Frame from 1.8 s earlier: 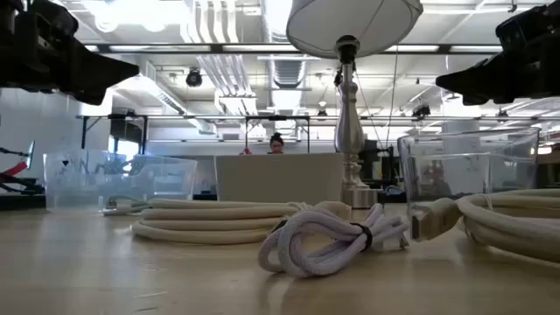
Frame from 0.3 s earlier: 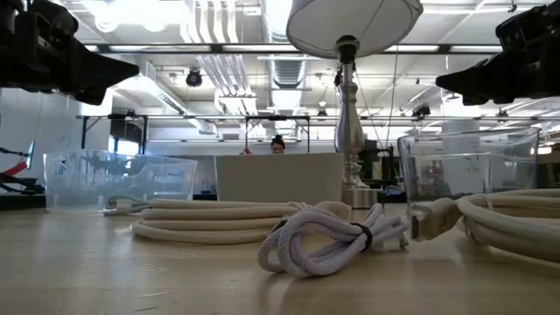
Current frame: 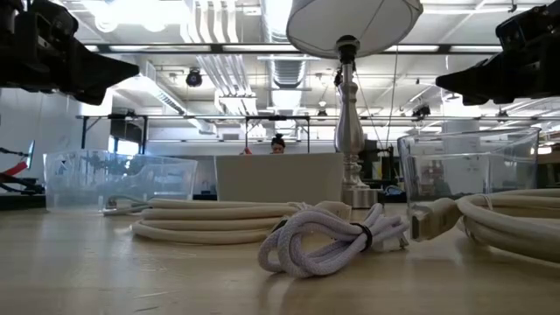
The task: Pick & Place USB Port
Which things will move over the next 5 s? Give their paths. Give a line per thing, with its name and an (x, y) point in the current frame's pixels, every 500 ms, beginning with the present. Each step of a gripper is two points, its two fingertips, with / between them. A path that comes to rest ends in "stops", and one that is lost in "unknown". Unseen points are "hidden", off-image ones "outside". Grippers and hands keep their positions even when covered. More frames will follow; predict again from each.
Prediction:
robot's left gripper: (135, 77)/(135, 77) (135, 77)/(135, 77) (135, 77)/(135, 77) (135, 77)/(135, 77) (135, 77)/(135, 77) (135, 76)/(135, 76) (135, 76)/(135, 76) (136, 65)/(135, 64) (137, 61)/(133, 54) (139, 21)/(134, 11) (165, 3)/outside
robot's right gripper: (436, 83)/(436, 83) (436, 83)/(436, 83) (436, 83)/(436, 83) (436, 83)/(436, 83) (436, 83)/(436, 83) (439, 77)/(439, 77) (435, 71)/(435, 71) (431, 59)/(431, 59) (441, 33)/(436, 39) outside/(422, 8) (399, 2)/(391, 14)

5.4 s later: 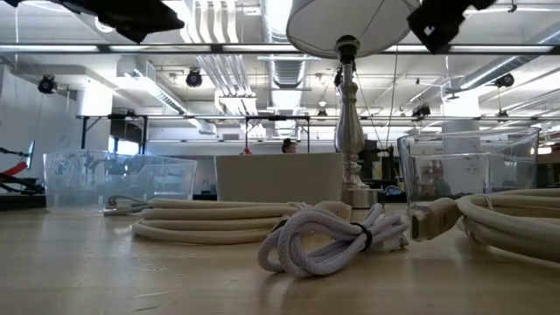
coiled white HDMI cable: (506, 224) (506, 224) (506, 224) (506, 217) (490, 109) (472, 55) (460, 81) (457, 114) (460, 140) (459, 161) (460, 175)
robot's left gripper: (180, 23)/(176, 16) (193, 28)/(189, 21) (197, 33)/(193, 26) (197, 35)/(194, 28) (198, 36)/(194, 30) stops
robot's right gripper: (425, 2)/(412, 21) (506, 94)/(480, 112) (527, 179)/(501, 187) (539, 239)/(519, 238) (512, 149)/(508, 152) (445, 34)/(443, 35) (437, 41)/(437, 40) (447, 95)/(447, 93) (454, 115)/(455, 112) (455, 128)/(458, 121) (460, 137)/(465, 126)

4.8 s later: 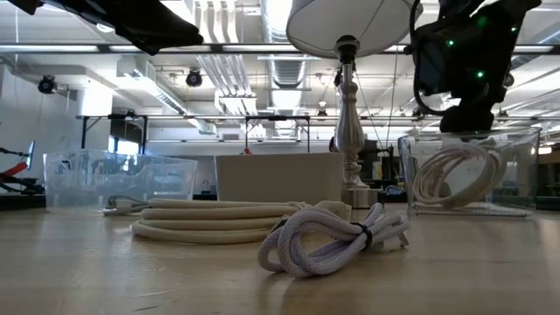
coiled white HDMI cable: hidden hidden hidden hidden hidden hidden hidden (519, 54) (466, 68) (453, 110) (487, 141)
clear plastic bin: (470, 172) (470, 172) (470, 172) (470, 172) (470, 172) (470, 172) (470, 172) (470, 172) (470, 172) (473, 172) (481, 172)
robot's right gripper: (464, 140)/(468, 129) (444, 118)/(449, 111) (476, 67)/(476, 72) outside outside outside outside (519, 60)/(518, 62) (456, 71)/(457, 71) (461, 104)/(463, 103) (495, 126)/(496, 125)

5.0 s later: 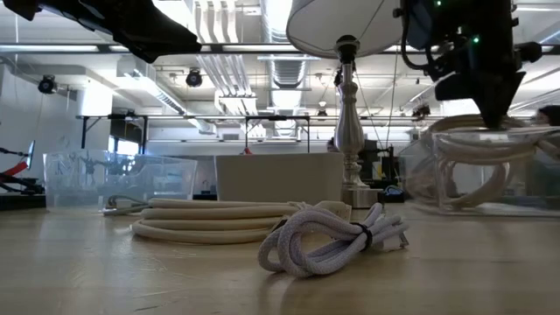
coiled white HDMI cable: (487, 141) (477, 174) stops
coiled cream cable: (238, 221) (238, 221) (238, 221) (238, 221) (238, 221) (238, 221) (238, 221) (238, 221) (238, 221) (241, 218) (255, 202)
robot's right gripper: (495, 126)/(496, 125) (495, 134)/(502, 127) (464, 119)/(472, 115) (430, 89)/(436, 93) (397, 77)/(400, 85) (354, 68)/(355, 81) (337, 57)/(337, 71) (327, 46)/(324, 65) (262, 65)/(265, 84) (229, 165)/(229, 172) (218, 240)/(226, 236)

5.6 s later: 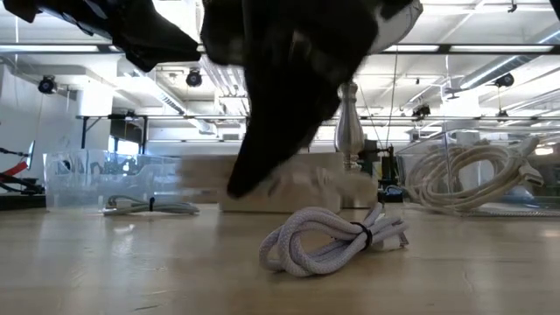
coiled cream cable: (273, 182) (278, 148) (283, 115) (290, 134) (291, 145) hidden hidden hidden hidden hidden hidden
robot's left gripper: (196, 55)/(194, 46) (192, 49)/(187, 38) (190, 46)/(182, 33) (190, 46)/(182, 33) (190, 46)/(182, 33) (190, 46)/(182, 33) (188, 45)/(180, 32) (128, 6)/outside outside outside outside
robot's right gripper: (237, 192)/(237, 193) (260, 102)/(261, 102) (258, 119)/(259, 119) (264, 140)/(265, 141) (263, 151)/(265, 151) (267, 168)/(273, 166) (257, 149)/(266, 148) (270, 88)/(277, 91) (275, 76)/(280, 81) stops

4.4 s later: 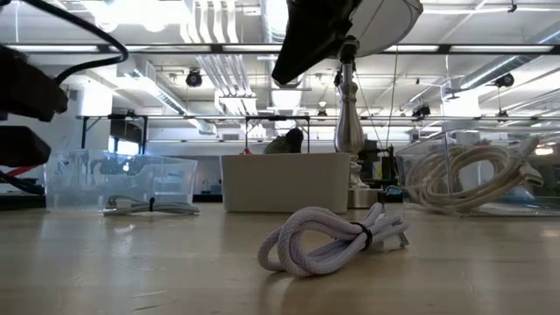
loosely coiled cream cable: hidden hidden hidden (119, 140) (201, 129) (282, 118) (286, 130) (292, 110) (289, 147) (287, 164) (286, 167)
robot's left gripper: outside outside outside (174, 79)/(174, 79) (240, 67)/(240, 67) (255, 82)/(255, 83) (265, 100)/(265, 101) (270, 75)/(270, 76) (264, 109)/(265, 110) (267, 114)/(269, 118) (247, 111)/(247, 114)
robot's right gripper: (277, 79)/(281, 82) (277, 79)/(280, 82) (281, 85)/(284, 87) (317, 88)/(319, 92) (357, 129)/(358, 130) (392, 123)/(391, 125) (390, 123)/(389, 126) (387, 124)/(387, 127) (384, 122)/(384, 125) (382, 121)/(380, 124) (374, 131)/(373, 133)

